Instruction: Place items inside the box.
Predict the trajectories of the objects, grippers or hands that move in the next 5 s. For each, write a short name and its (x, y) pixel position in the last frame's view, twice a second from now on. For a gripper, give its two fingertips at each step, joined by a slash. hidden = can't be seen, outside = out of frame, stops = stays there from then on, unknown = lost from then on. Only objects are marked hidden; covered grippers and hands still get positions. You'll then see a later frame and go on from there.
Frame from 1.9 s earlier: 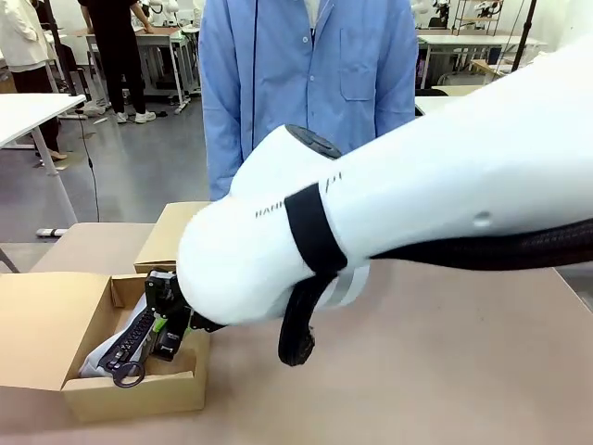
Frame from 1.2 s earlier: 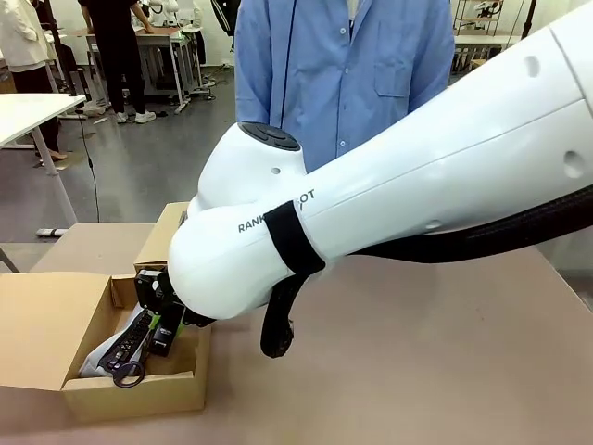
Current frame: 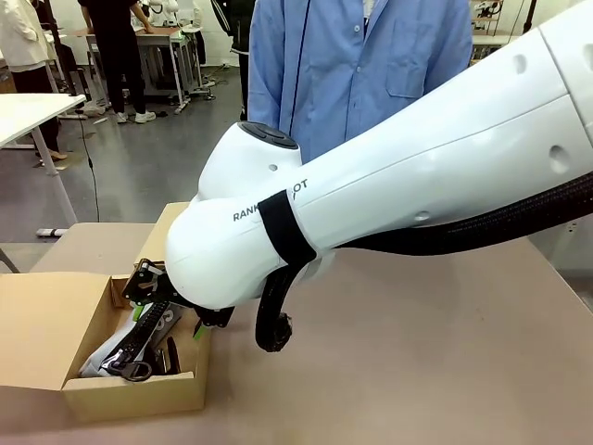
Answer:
robot's right gripper: (194, 337)/(139, 318) (205, 312)/(148, 287) (277, 290)/(239, 247) (277, 290)/(239, 247) (277, 290)/(239, 247) (336, 262)/(314, 214) (444, 246)/(445, 191) outside outside outside outside

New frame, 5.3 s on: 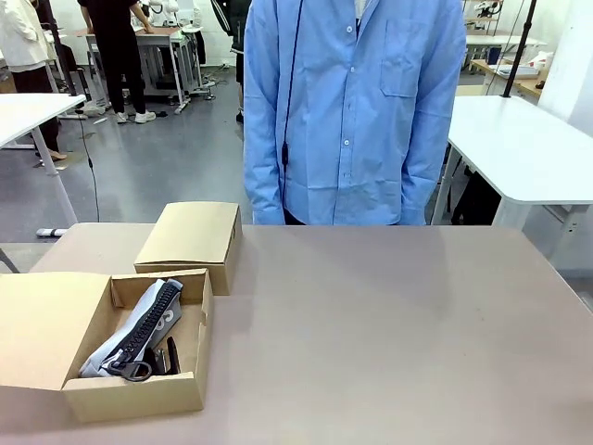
cardboard box with hinged lid: (116, 341) (116, 341) (116, 341) (116, 341) (116, 341) (116, 341) (116, 341) (120, 342) (123, 340) (122, 335) (122, 330)
robot's left gripper: outside outside outside outside outside outside outside outside/(23, 341) outside/(29, 321) outside/(39, 303) (6, 304)/(48, 273)

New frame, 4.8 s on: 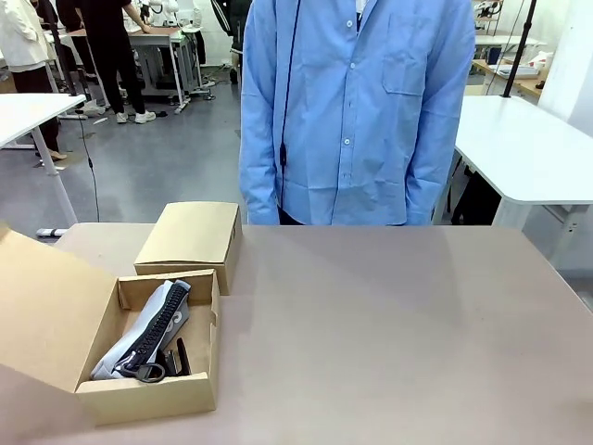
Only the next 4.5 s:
cardboard box with hinged lid: (121, 332) (124, 328) (139, 333) (146, 336) (150, 337) (153, 341) stops
robot's left gripper: outside/(45, 289) (24, 290)/(58, 256) (70, 263)/(91, 230) (132, 295)/(153, 262) (124, 285)/(149, 251) (139, 296)/(162, 261) (162, 323)/(179, 287) (161, 320)/(180, 282) (28, 233)/(63, 220) (25, 216)/(39, 234)

